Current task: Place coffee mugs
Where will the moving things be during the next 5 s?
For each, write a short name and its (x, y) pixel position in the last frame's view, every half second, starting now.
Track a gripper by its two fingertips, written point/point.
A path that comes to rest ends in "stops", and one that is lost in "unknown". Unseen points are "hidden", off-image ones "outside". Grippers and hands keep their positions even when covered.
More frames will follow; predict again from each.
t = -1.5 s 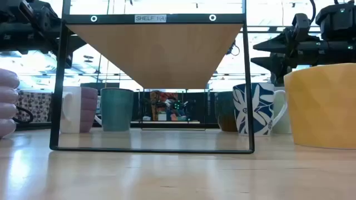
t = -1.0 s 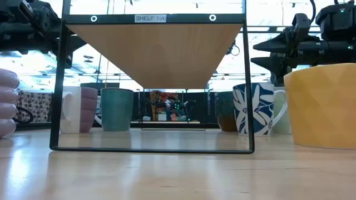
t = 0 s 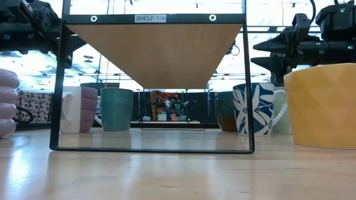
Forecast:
robot's left gripper: (91, 39)/(86, 31) (91, 39)/(86, 31) (91, 39)/(86, 31) (91, 39)/(86, 30) (91, 40)/(87, 31) (92, 34)/(88, 24) (99, 49)/(98, 41) (104, 42)/(103, 34) (77, 52)/(77, 46) (54, 41)/(58, 33) (46, 63)/(53, 61)
robot's right gripper: (252, 48)/(250, 60) (252, 48)/(250, 60) (252, 48)/(250, 60) (252, 48)/(250, 60) (251, 48)/(250, 59) (251, 47)/(252, 59) (239, 25)/(238, 37) (230, 18)/(226, 29) (230, 8)/(227, 16) (229, 10)/(227, 18) (228, 13)/(227, 21)

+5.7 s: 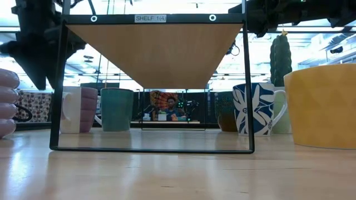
white and purple mug: (78, 109) (78, 109) (78, 109) (78, 109) (78, 109) (78, 109) (78, 109) (79, 109) (83, 109) (91, 90) (101, 65)
robot's left gripper: (42, 91)/(55, 90) (53, 99)/(69, 97) (53, 110)/(68, 111) (58, 114)/(67, 115) (50, 114)/(54, 115) (50, 114)/(54, 115) (49, 113)/(56, 114) (60, 111)/(69, 113) (56, 111)/(58, 112) (43, 101)/(43, 102) (54, 71)/(53, 71)

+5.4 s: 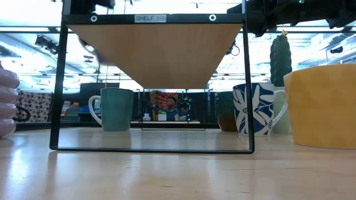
robot's left gripper: (90, 46)/(88, 45) (128, 45)/(126, 44) (137, 59)/(136, 59) (138, 60)/(137, 59) (139, 65)/(138, 64) (137, 67)/(136, 66) (137, 67)/(135, 66) (137, 67)/(133, 65) (132, 53)/(128, 52) (154, 34)/(149, 36) (157, 45)/(152, 50)

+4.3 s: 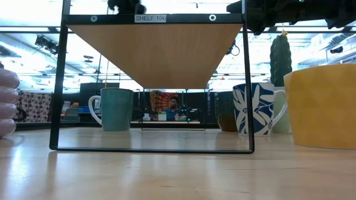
robot's left gripper: (145, 34)/(140, 34) (157, 41)/(152, 46) (157, 46)/(152, 51) (153, 32)/(149, 37) (127, 21)/(124, 19) (104, 16)/(103, 12) (103, 50)/(103, 48) (93, 75)/(94, 74) (93, 86)/(95, 84) (94, 93)/(96, 91) (95, 96)/(94, 95)

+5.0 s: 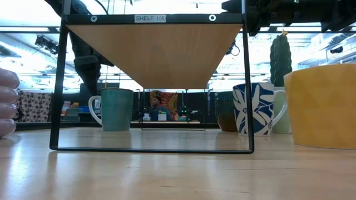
teal mug with white handle: (114, 109) (114, 109) (114, 109) (114, 109) (114, 109) (113, 109) (111, 107) (110, 98) (114, 69) (119, 26) (138, 13)
robot's left gripper: (95, 96)/(94, 95) (98, 96)/(96, 94) (101, 102)/(98, 101) (100, 111)/(97, 110) (97, 111)/(94, 111) (94, 112)/(92, 111) (90, 111)/(89, 110) (91, 97)/(91, 97) (98, 70)/(98, 70) (109, 32)/(110, 31) (124, 13)/(124, 11)

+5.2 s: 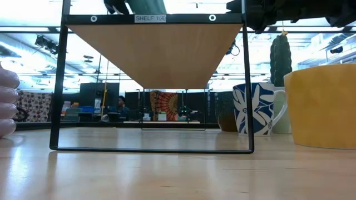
robot's left gripper: (127, 14)/(126, 12) (124, 44)/(123, 42) (126, 54)/(125, 53) (126, 56)/(125, 55) (128, 56)/(126, 55) (128, 54)/(125, 52) (128, 46)/(125, 42) (118, 30)/(116, 25) (89, 32)/(82, 17) (15, 40)/(3, 17) outside
robot's right gripper: (226, 7)/(225, 16) (226, 6)/(225, 15) (226, 5)/(225, 14) (226, 5)/(225, 14) (226, 5)/(225, 14) (226, 5)/(225, 14) (226, 5)/(225, 14) (227, 5)/(225, 14) (226, 6)/(224, 16) (225, 6)/(223, 15) outside/(224, 8)

